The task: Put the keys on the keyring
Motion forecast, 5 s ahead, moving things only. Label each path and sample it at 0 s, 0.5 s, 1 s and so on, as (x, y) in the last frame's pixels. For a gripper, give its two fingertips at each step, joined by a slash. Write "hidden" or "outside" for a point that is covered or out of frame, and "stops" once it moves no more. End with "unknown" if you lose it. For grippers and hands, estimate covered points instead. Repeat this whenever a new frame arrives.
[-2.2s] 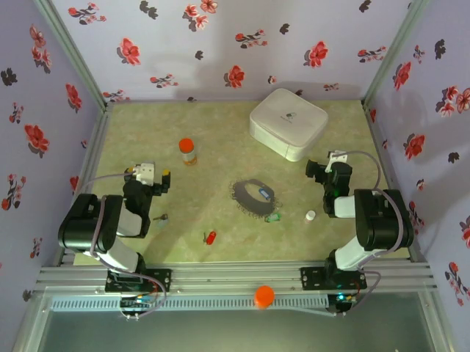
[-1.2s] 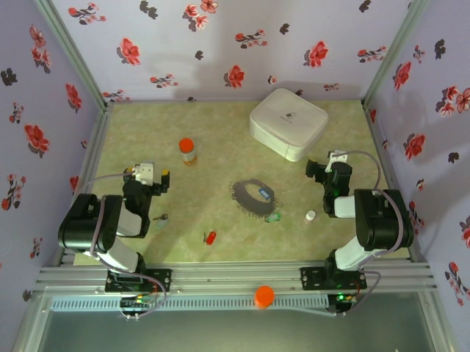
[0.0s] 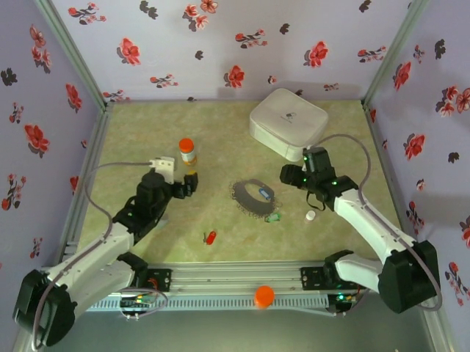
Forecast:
metal keyring plate with tagged keys: (255, 199) (255, 199) (255, 199) (255, 199) (255, 199) (262, 199) stops
robot's left gripper: (169, 168)/(193, 171) (204, 187)/(226, 193) (213, 196)/(233, 199) (214, 196)/(234, 198) (211, 197)/(231, 199) (199, 196)/(219, 196) (193, 194)/(214, 194) (188, 195)/(209, 194) stops
robot's right gripper: (286, 173)/(303, 177) (280, 192)/(287, 195) (277, 198)/(282, 201) (276, 197)/(279, 199) (277, 198)/(278, 198) (288, 199)/(288, 199) (272, 190)/(281, 189) (246, 201)/(251, 194) (239, 198)/(243, 192) (243, 201)/(247, 196) (243, 201)/(246, 196)

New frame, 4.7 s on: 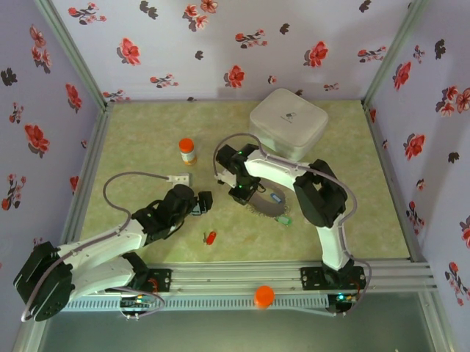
robot's right gripper: (243, 201)/(247, 197) (243, 201)/(246, 197) (243, 200)/(246, 195) (242, 201)/(245, 196) (244, 203)/(247, 198) (242, 204)/(246, 198) (250, 197)/(255, 190) (254, 201)/(257, 191) (253, 204)/(253, 197) (250, 203)/(250, 198) (247, 202)/(248, 197)

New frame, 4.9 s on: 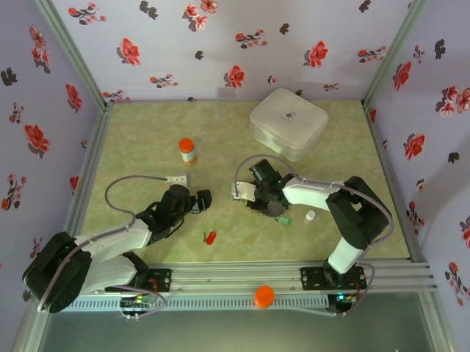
metal keyring plate with tagged keys: (265, 199) (265, 199) (265, 200) (255, 200) (244, 200) (241, 200) stops
robot's left gripper: (187, 193)/(207, 192) (187, 193)/(206, 191) (186, 193)/(206, 191) (187, 189)/(205, 192) (210, 182)/(218, 190) (219, 188)/(224, 195) (227, 198)/(231, 207) (231, 197)/(234, 207) (222, 192)/(227, 201) (228, 204)/(231, 205) (234, 203)/(235, 203)
robot's right gripper: (248, 202)/(248, 197) (246, 202)/(246, 198) (246, 200)/(246, 200) (245, 192)/(245, 192) (243, 193)/(243, 193) (243, 194)/(243, 193) (243, 193)/(243, 192) (244, 192)/(244, 192) (245, 193)/(245, 192) (244, 194)/(244, 193) (242, 197)/(242, 196)

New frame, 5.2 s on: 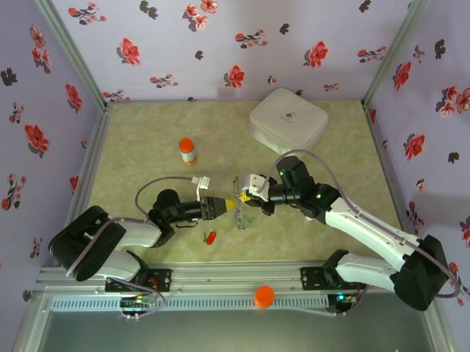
metal keyring plate with tagged keys: (239, 202) (236, 202) (236, 202) (236, 202) (236, 202) (238, 198) (244, 186) (245, 175) stops
robot's left gripper: (234, 204)/(235, 204) (235, 204)/(235, 204) (235, 204)/(235, 204) (235, 204)/(235, 205) (235, 205)/(235, 205) (234, 199)/(234, 198) (242, 183)/(242, 183) (248, 170)/(248, 170) stops
robot's right gripper: (241, 198)/(241, 197) (239, 197)/(239, 197) (238, 198)/(238, 197) (237, 196)/(237, 196) (237, 196)/(237, 196) (237, 194)/(239, 184) (251, 165)/(261, 160) (267, 171)/(273, 175) (254, 169)/(256, 173) (251, 167)/(253, 170) (251, 168)/(252, 169)

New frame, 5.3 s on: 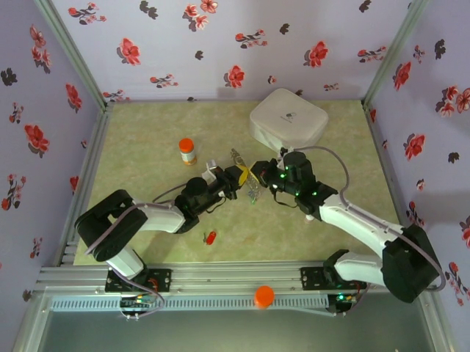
metal keyring plate with tagged keys: (246, 175) (246, 180) (244, 174) (244, 180) (242, 189) (230, 200) (230, 206) (230, 210) (230, 210) (228, 212) (229, 218)
robot's left gripper: (248, 170)/(248, 169) (250, 178)/(247, 166) (229, 184)/(230, 176) (198, 163)/(208, 164) (213, 167)/(220, 174) (222, 182)/(224, 188) (227, 193)/(227, 198) (229, 201)/(229, 202) (227, 202)/(227, 203) (225, 203)/(225, 203) (225, 210)/(225, 210)
robot's right gripper: (250, 168)/(251, 168) (252, 171)/(252, 171) (252, 160)/(252, 160) (253, 162)/(253, 162) (244, 177)/(245, 177) (234, 187)/(234, 187) (232, 194)/(232, 194) (230, 200)/(230, 199) (243, 202)/(248, 189) (240, 202)/(242, 195) (231, 206)/(233, 199)

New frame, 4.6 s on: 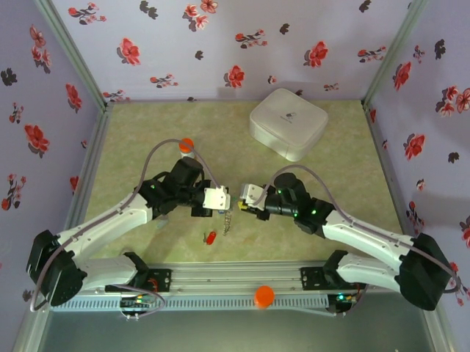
metal keyring plate with tagged keys: (228, 213) (229, 219) stops
robot's left gripper: (225, 203)/(225, 203) (225, 211)/(225, 212) (226, 213)/(226, 214) (227, 213)/(227, 214) (227, 214)/(227, 215) (221, 207)/(223, 216) (223, 210)/(225, 217) (227, 211)/(228, 216) (227, 214)/(227, 215) (226, 209)/(226, 210) (224, 211)/(224, 212)
robot's right gripper: (239, 202)/(241, 195) (230, 209)/(231, 201) (232, 213)/(233, 205) (232, 218)/(232, 210) (230, 216)/(230, 212) (230, 214)/(231, 214) (231, 215)/(231, 214) (231, 215)/(231, 214) (230, 215)/(230, 214) (236, 211)/(237, 203) (232, 215)/(232, 207)

